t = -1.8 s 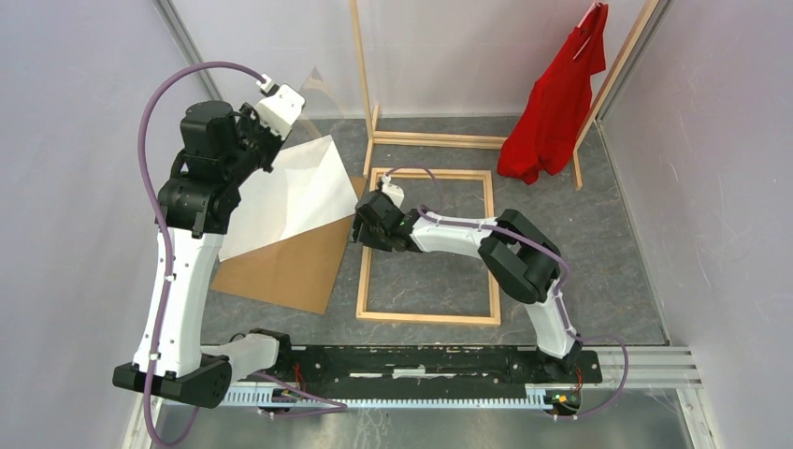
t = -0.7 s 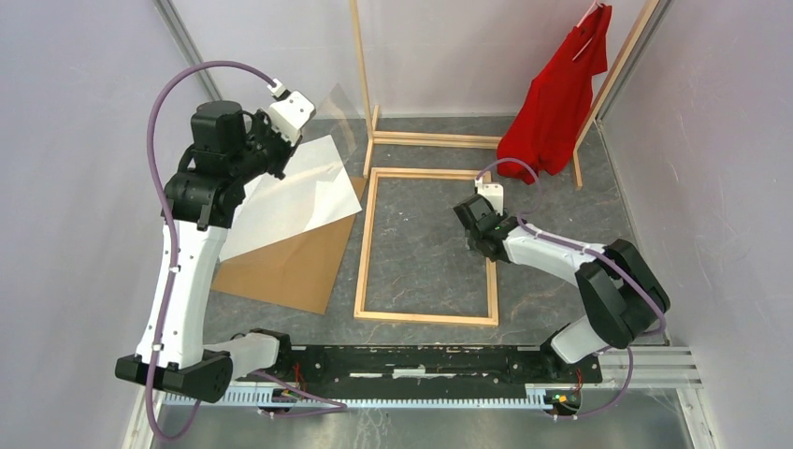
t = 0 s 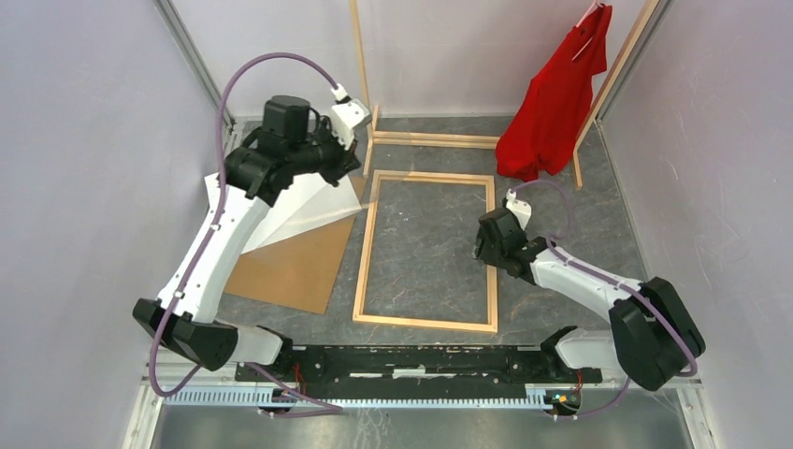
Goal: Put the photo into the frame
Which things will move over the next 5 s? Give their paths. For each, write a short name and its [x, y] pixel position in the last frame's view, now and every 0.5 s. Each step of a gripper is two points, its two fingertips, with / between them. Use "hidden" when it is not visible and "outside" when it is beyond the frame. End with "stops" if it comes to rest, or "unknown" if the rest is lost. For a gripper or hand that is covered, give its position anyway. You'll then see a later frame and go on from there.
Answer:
clear glazing sheet: [364, 184] [403, 220] [415, 244] [414, 248] [414, 248] [414, 248] [414, 248] [410, 249] [405, 250] [398, 255] [394, 257]
robot's left gripper: [359, 162]/[359, 162] [398, 196]/[403, 197] [393, 197]/[410, 198] [293, 192]/[308, 199] [299, 197]/[310, 204] [305, 208]/[311, 213] [300, 188]/[314, 199] [322, 219]/[333, 235] [318, 229]/[327, 243] [310, 221]/[324, 244] [290, 209]/[311, 233]
robot's right gripper: [477, 250]/[499, 256] [439, 254]/[464, 261] [434, 273]/[451, 284] [401, 280]/[416, 293] [390, 263]/[400, 277] [399, 254]/[401, 258] [421, 240]/[421, 240] [439, 262]/[439, 262] [434, 257]/[451, 260] [444, 271]/[467, 272] [445, 289]/[463, 290]

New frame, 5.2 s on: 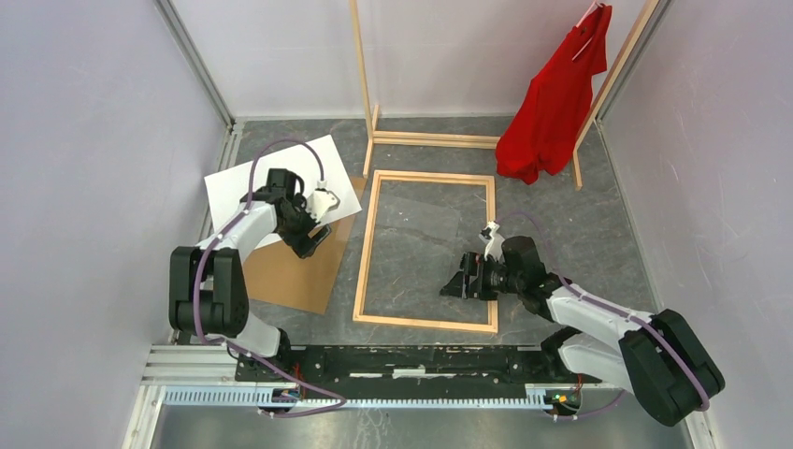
clear glazing sheet: [394, 257] [394, 257] [394, 257] [396, 255] [404, 251] [418, 252] [420, 249] stops
robot's left gripper: [293, 232]/[311, 253] [305, 239]/[319, 259] [314, 242]/[327, 261] [318, 242]/[331, 260] [321, 242]/[333, 260] [324, 217]/[339, 235] [326, 221]/[342, 238] [327, 222]/[342, 238] [329, 222]/[344, 238] [334, 224]/[348, 240] [336, 227]/[350, 243]
robot's right gripper: [441, 292]/[460, 293] [427, 291]/[444, 295] [429, 290]/[441, 299] [425, 277]/[429, 283] [442, 249]/[442, 249] [462, 269]/[462, 269] [463, 259]/[463, 259] [467, 257]/[467, 257] stops

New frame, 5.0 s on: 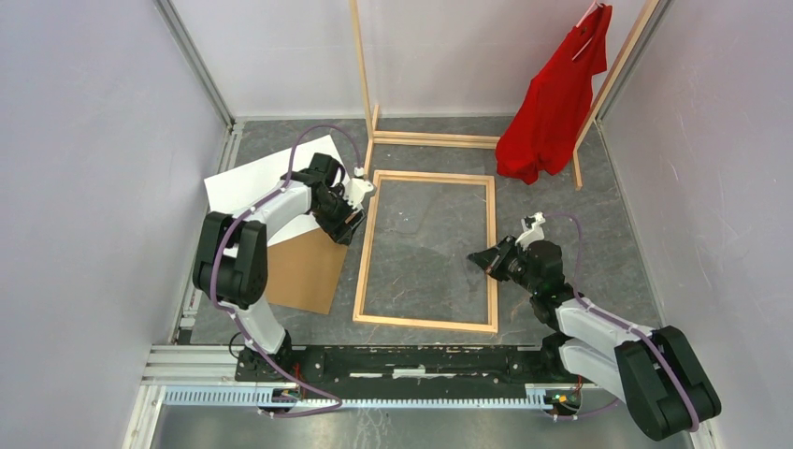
robot's left gripper: [336, 227]/[350, 243] [336, 227]/[350, 243] [338, 226]/[352, 242] [344, 230]/[356, 245] [347, 234]/[357, 248] stops

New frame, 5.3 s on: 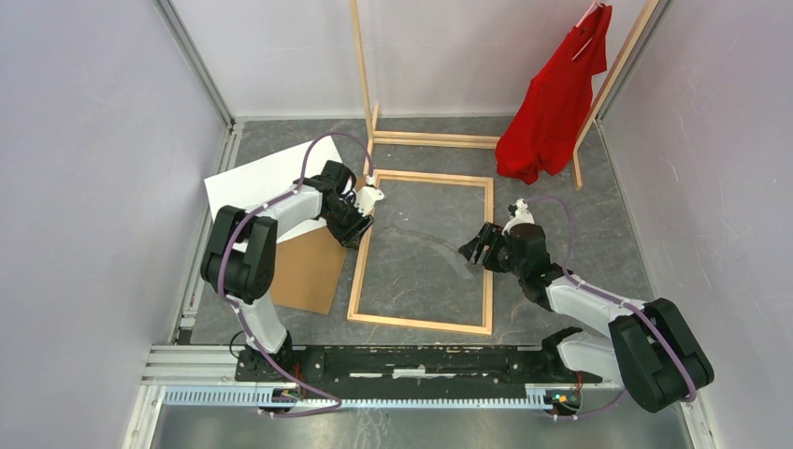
robot's right gripper: [461, 249]/[479, 254] [457, 245]/[485, 249] [460, 246]/[489, 248] [455, 251]/[483, 252] [452, 254]/[482, 254] [462, 235]/[477, 233] [475, 286]/[475, 286] [478, 304]/[478, 304] [484, 313]/[484, 313] [481, 307]/[481, 307] [472, 209]/[472, 209]

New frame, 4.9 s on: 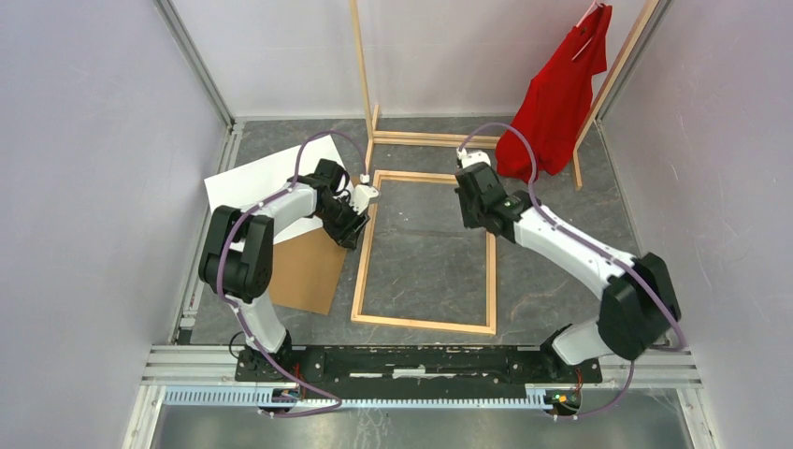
robot's left gripper: [346, 237]/[355, 248] [346, 238]/[354, 248] [347, 238]/[355, 248] [347, 238]/[355, 247] [346, 234]/[354, 244] [275, 186]/[291, 196] [240, 193]/[256, 200] [249, 215]/[263, 221] stops
robot's right gripper: [471, 215]/[472, 215] [482, 189]/[482, 189] [488, 198]/[488, 198] [488, 198]/[488, 198] [481, 189]/[489, 189] [425, 176]/[449, 173] [329, 186]/[359, 185] [332, 209]/[360, 213] [342, 211]/[370, 216] [343, 196]/[368, 207] [351, 202]/[362, 208]

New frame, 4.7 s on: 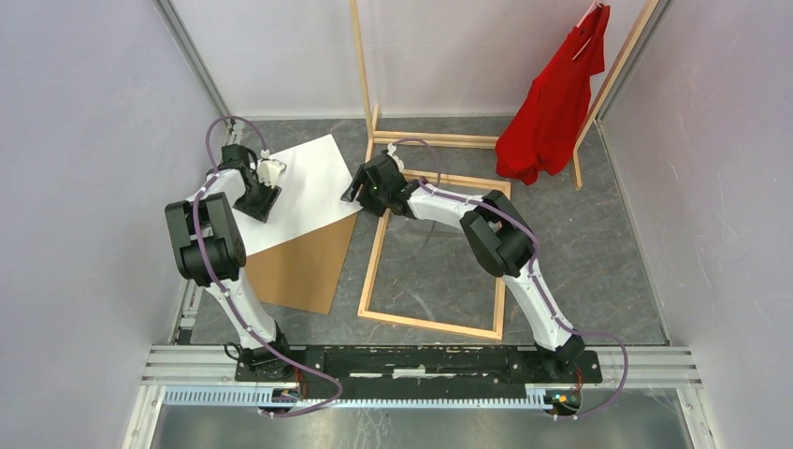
white photo sheet: [284, 196] [284, 196] [287, 195] [324, 208] [391, 242] [416, 256] [416, 256] [417, 256] [424, 260] stops
robot's left gripper: [253, 214]/[266, 220] [253, 214]/[266, 220] [254, 216]/[268, 223] [247, 199]/[266, 208] [257, 197]/[275, 208] [298, 228]/[311, 241] [318, 228]/[328, 241] [327, 236]/[336, 250] [339, 259]/[346, 274] [343, 266]/[349, 280] [346, 275]/[351, 289]
robot's right gripper: [345, 197]/[363, 206] [358, 206]/[362, 208] [361, 200]/[361, 200] [393, 195]/[393, 195] [480, 219]/[480, 219] [492, 204]/[507, 193] [473, 246]/[506, 241] [456, 308]/[475, 314] [448, 331]/[467, 338] [445, 335]/[461, 342] [439, 325]/[452, 334]

